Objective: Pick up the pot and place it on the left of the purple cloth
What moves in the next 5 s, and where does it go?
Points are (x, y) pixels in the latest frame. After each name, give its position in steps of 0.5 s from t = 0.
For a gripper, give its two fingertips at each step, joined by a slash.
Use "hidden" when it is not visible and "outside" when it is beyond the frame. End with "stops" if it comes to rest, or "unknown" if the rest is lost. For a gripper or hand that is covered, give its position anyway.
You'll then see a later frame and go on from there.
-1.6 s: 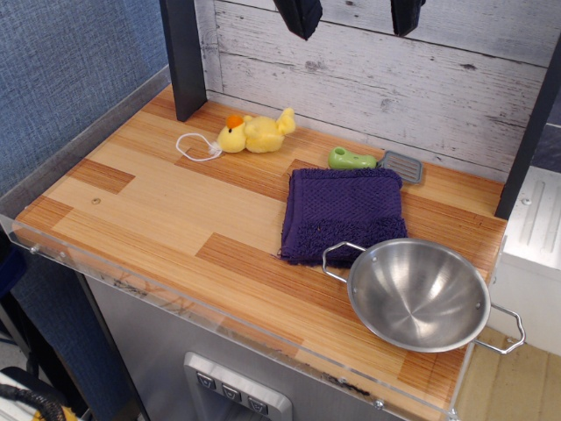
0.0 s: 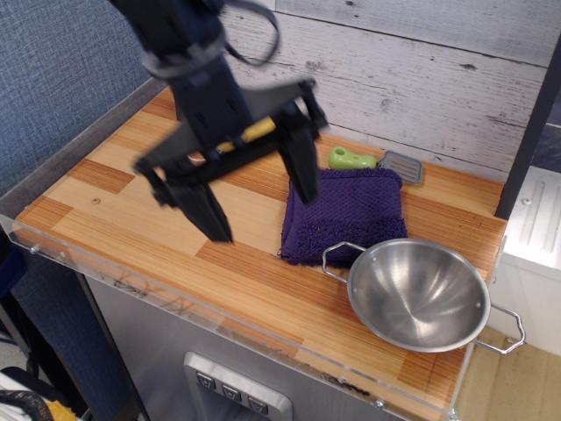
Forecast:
steel pot with two handles: (419, 295) (419, 295) (419, 295) (419, 295) (422, 289) (427, 278) (438, 272) (403, 202) (297, 114) (161, 81) (151, 113)
black robot gripper: (224, 240)/(309, 201) (253, 275)/(334, 245) (281, 310)/(358, 289) (316, 328)/(390, 311) (342, 326)/(394, 316) (360, 310)/(389, 303) (364, 292)/(389, 286) (318, 223)/(341, 214) (215, 145)/(235, 134) (100, 118)/(117, 107) (99, 146)/(115, 135)

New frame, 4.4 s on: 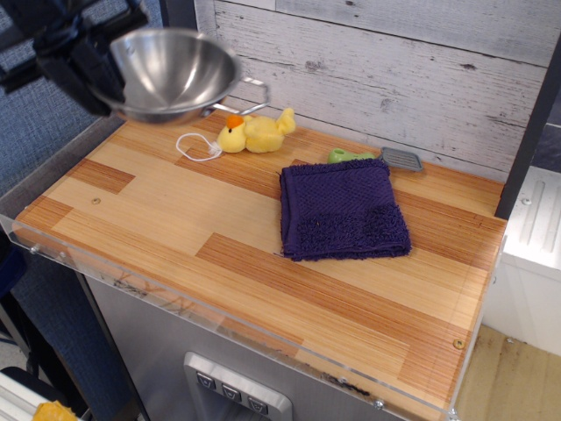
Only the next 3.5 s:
steel pot with two handles: (167, 76) (148, 105) (158, 141) (164, 171) (173, 177) (169, 179) stops
black robot gripper: (103, 114)/(120, 103) (96, 139)/(112, 127) (108, 171)/(124, 161) (115, 200)/(130, 191) (125, 207)/(140, 198) (120, 213)/(143, 203) (113, 195)/(155, 178) (107, 175)/(167, 153)

